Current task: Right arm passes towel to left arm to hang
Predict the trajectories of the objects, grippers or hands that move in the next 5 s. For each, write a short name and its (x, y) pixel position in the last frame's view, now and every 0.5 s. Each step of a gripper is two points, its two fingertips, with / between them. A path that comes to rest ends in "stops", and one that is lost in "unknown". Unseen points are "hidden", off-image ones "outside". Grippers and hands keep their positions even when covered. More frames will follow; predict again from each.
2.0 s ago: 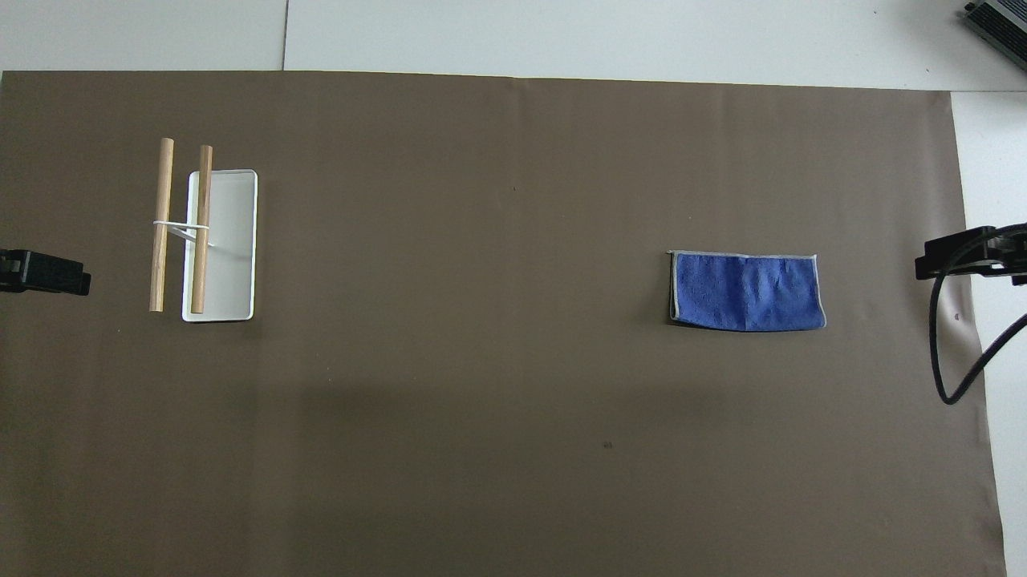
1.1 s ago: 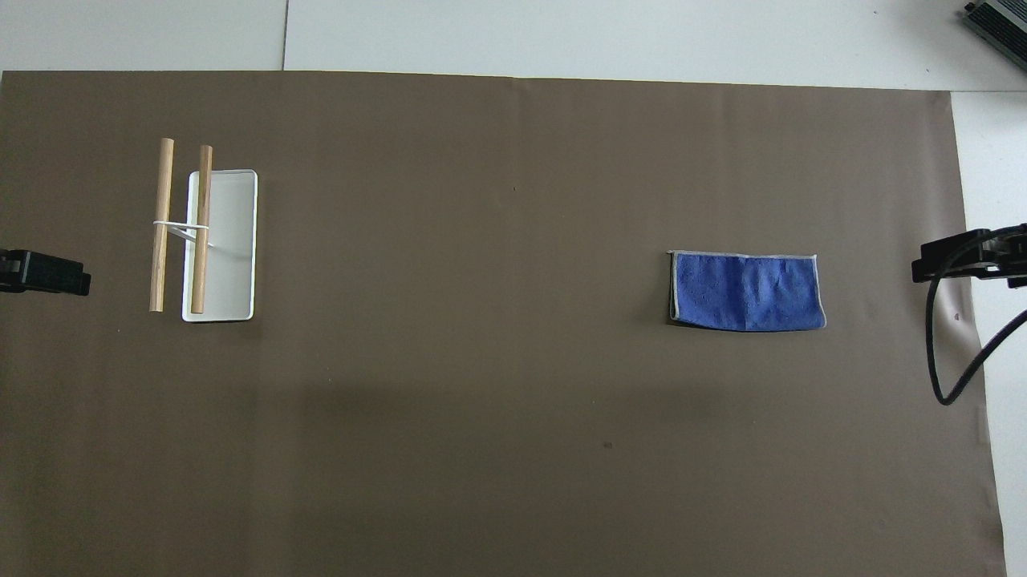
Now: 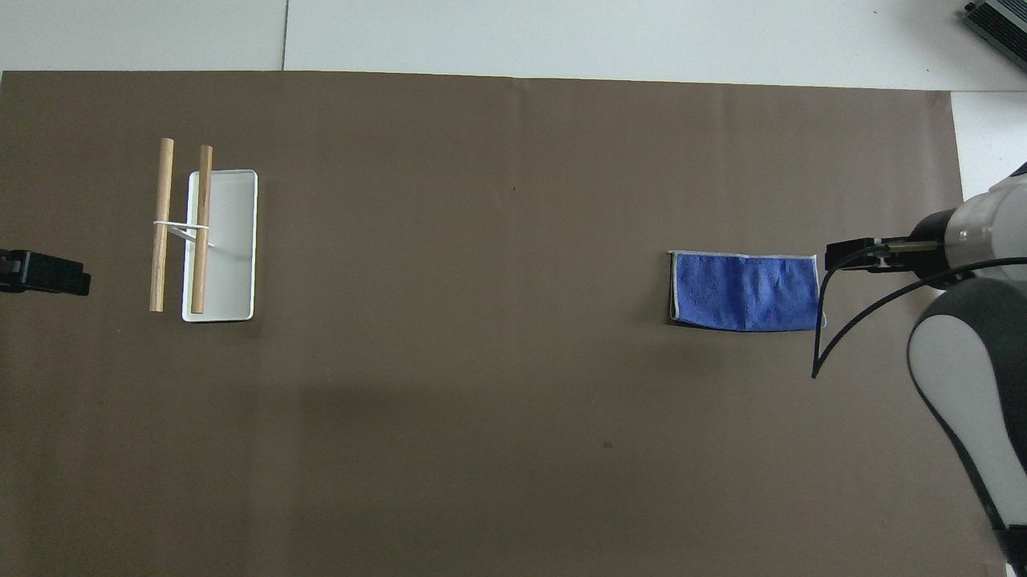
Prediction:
blue towel: (748, 292) (748, 292) (748, 292) (748, 292) (748, 288) (732, 270) (693, 233) (609, 211) (501, 220) (424, 230) (392, 239)
robot's left gripper: (76, 284)/outside (76, 284)/outside (76, 284)/outside (76, 284)/outside (76, 284)/outside (76, 284)/outside (76, 284)/outside (87, 284)/outside (185, 282)/(123, 290) (268, 250)/(223, 292) (349, 228)/(316, 288)
robot's right gripper: (904, 262)/(830, 261) (813, 266)/(754, 267) (780, 273)/(726, 279) (777, 278)/(724, 287) (762, 282)/(734, 286) (738, 271)/(736, 271) (708, 228)/(706, 229) (626, 210)/(624, 209) (513, 217)/(511, 215) (433, 228)/(431, 227) (405, 239)/(404, 238)

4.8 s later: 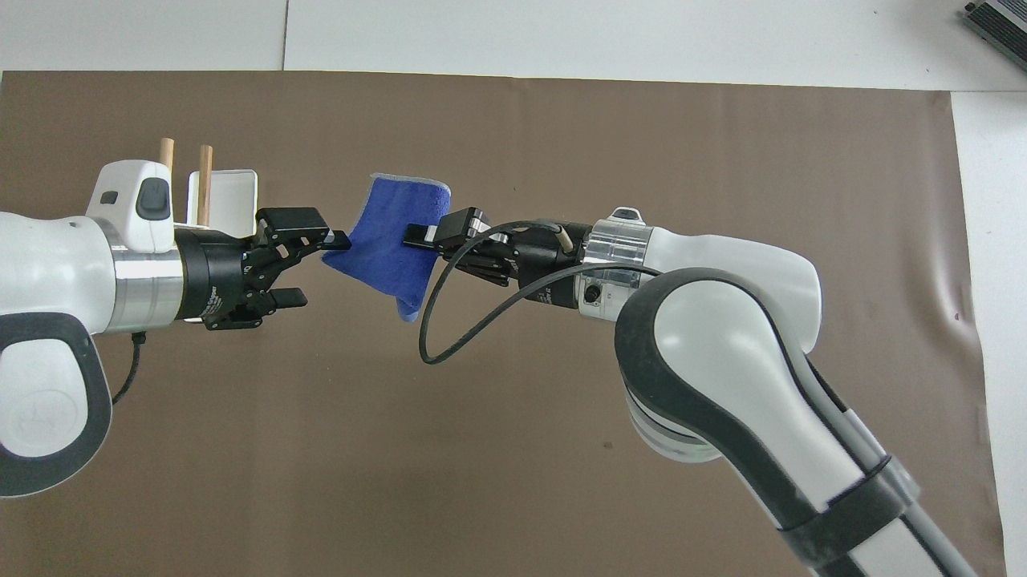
blue towel: (391, 240) (393, 237) (389, 240) (396, 243) (389, 257) (350, 272) (306, 254) (266, 223) (231, 201) (215, 186) (180, 174)
robot's left gripper: (339, 241)/(298, 293) (341, 202)/(323, 274) (362, 204)/(350, 277) (370, 232)/(368, 245) (340, 227)/(340, 229) (314, 236)/(314, 238) (274, 225)/(274, 227) (233, 183)/(233, 185) (184, 160)/(185, 162) (158, 146)/(158, 148) (114, 143)/(115, 144)
robot's right gripper: (409, 237)/(408, 235) (409, 236)/(407, 234) (405, 238)/(403, 237) (405, 235)/(403, 234) (413, 232)/(408, 227) (522, 219)/(480, 208) (633, 213)/(574, 212) (722, 231)/(651, 224) (856, 241)/(774, 233) (984, 257)/(896, 245) (1021, 275)/(933, 261)

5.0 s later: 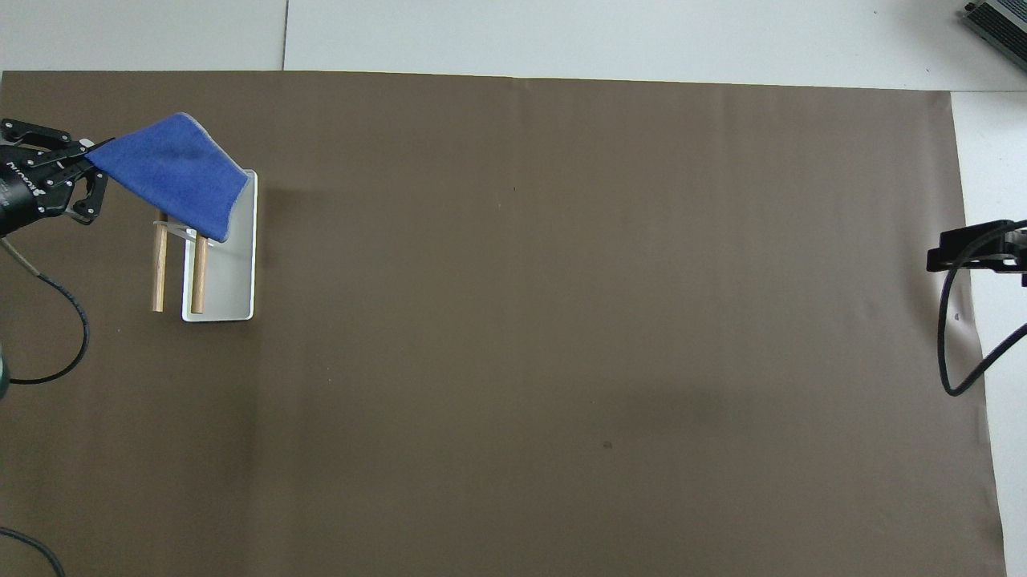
blue towel: (177, 173) (169, 180) (172, 187) (189, 192) (202, 194) stops
robot's left gripper: (109, 144)/(111, 145) (96, 162)/(98, 164) (81, 166)/(87, 172) (43, 147)/(97, 198) (20, 147)/(75, 208) (31, 127)/(71, 199) (112, 130)/(136, 211) (218, 181)/(205, 256) (221, 224)/(169, 275) (165, 240)/(84, 253) (108, 233)/(12, 231)
robot's right gripper: (1023, 276)/(935, 261) outside/(946, 278) outside/(949, 281) outside/(948, 281) outside/(947, 280) outside/(947, 280) outside/(946, 280) (1025, 288)/(936, 280) stops

